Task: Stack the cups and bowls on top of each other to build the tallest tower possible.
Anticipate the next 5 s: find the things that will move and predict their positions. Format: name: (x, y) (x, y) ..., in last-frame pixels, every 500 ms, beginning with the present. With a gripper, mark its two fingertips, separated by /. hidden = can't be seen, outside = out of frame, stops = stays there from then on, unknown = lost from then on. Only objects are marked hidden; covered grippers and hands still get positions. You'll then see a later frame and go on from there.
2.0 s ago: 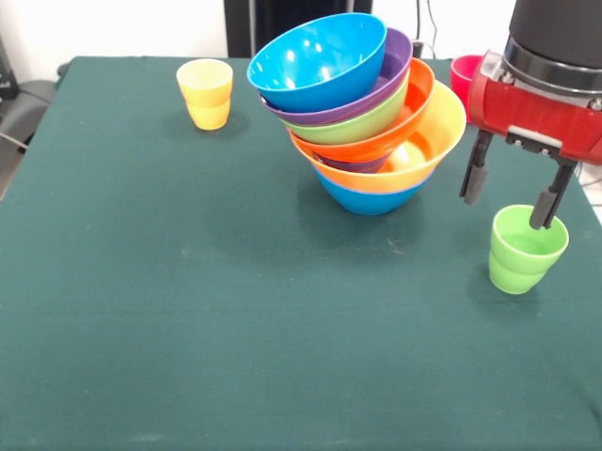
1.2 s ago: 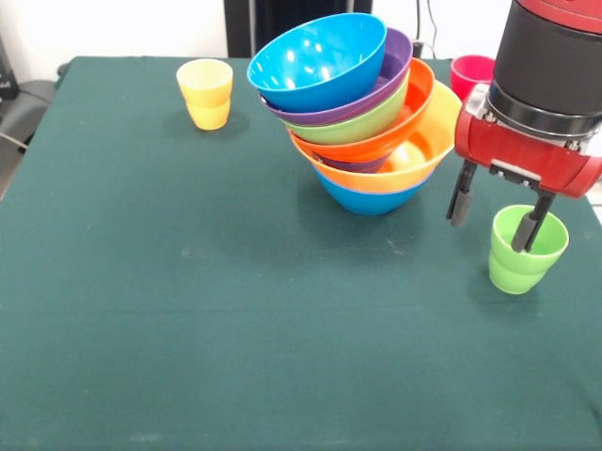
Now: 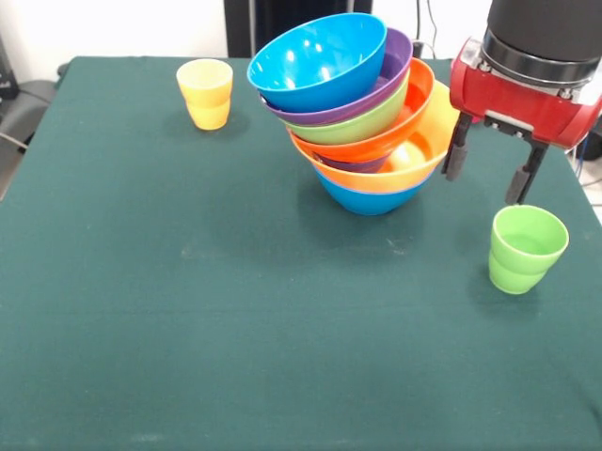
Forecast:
robot gripper: (450, 178)/(514, 202) (452, 177)/(516, 201) (478, 167)/(546, 191) (510, 160)/(581, 182) (513, 193)/(582, 216) (509, 228)/(575, 253) (535, 235)/(592, 259) (568, 225)/(600, 249) (562, 223)/(600, 246) (546, 216)/(600, 239) (535, 202)/(594, 226)

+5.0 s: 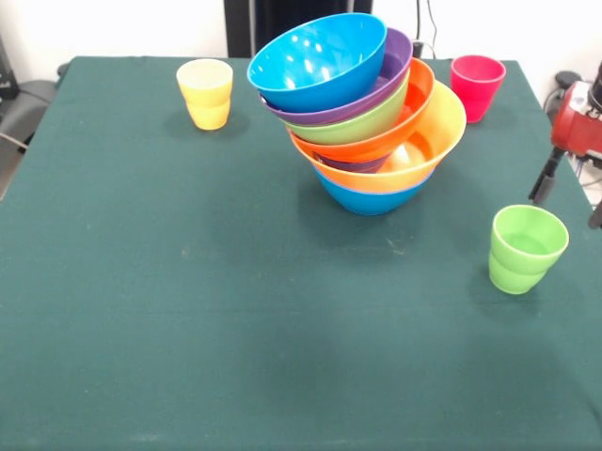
green cup: (526, 248) (526, 248) (526, 248) (526, 248) (526, 248) (526, 248) (526, 248) (526, 248) (522, 243) (505, 232) (504, 222)
robot gripper: (535, 202)/(594, 226) (524, 199)/(582, 223) (516, 209)/(574, 232) (518, 218)/(574, 240) (531, 217)/(587, 239) (556, 222)/(600, 245) (555, 233)/(600, 255) (528, 245)/(580, 265) (505, 244)/(555, 263) (514, 246)/(532, 256) (519, 241)/(532, 252)

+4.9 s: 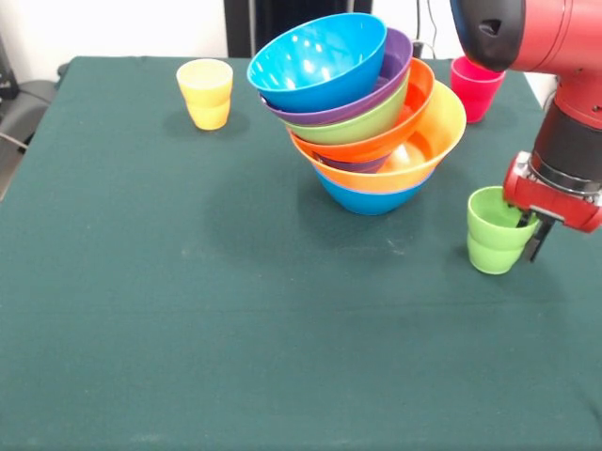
green cup: (500, 229) (520, 191) (533, 99) (513, 30) (365, 6) (273, 9) (245, 19) (233, 27) (231, 30) (231, 20) (241, 5)
robot gripper: (515, 248)/(528, 259) (536, 213)/(550, 225) (551, 127)/(567, 137) (536, 58)/(552, 68) (397, 20)/(409, 28) (304, 27)/(314, 35) (276, 45)/(286, 52) (265, 58)/(275, 65) (264, 61)/(274, 69) (261, 45)/(271, 53) (270, 10)/(280, 17)

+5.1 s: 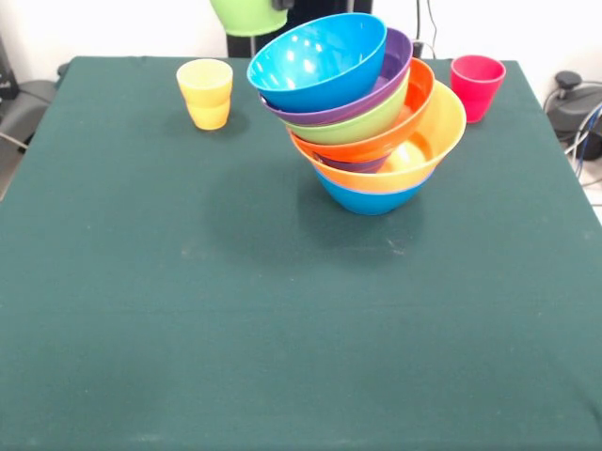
green cup: (244, 2) (266, 0) (276, 0) (281, 5) (295, 12) (296, 22) (297, 43) (313, 32) (331, 8) (336, 11) (334, 24)
robot gripper: (273, 2)/(282, 8) (288, 0)/(297, 0) (297, 0)/(307, 0) (305, 19)/(314, 26) (318, 32)/(328, 39) (321, 46)/(332, 53) (323, 69)/(333, 76) (337, 54)/(347, 60) (351, 22)/(361, 28) (358, 26)/(368, 32) (358, 43)/(368, 49)

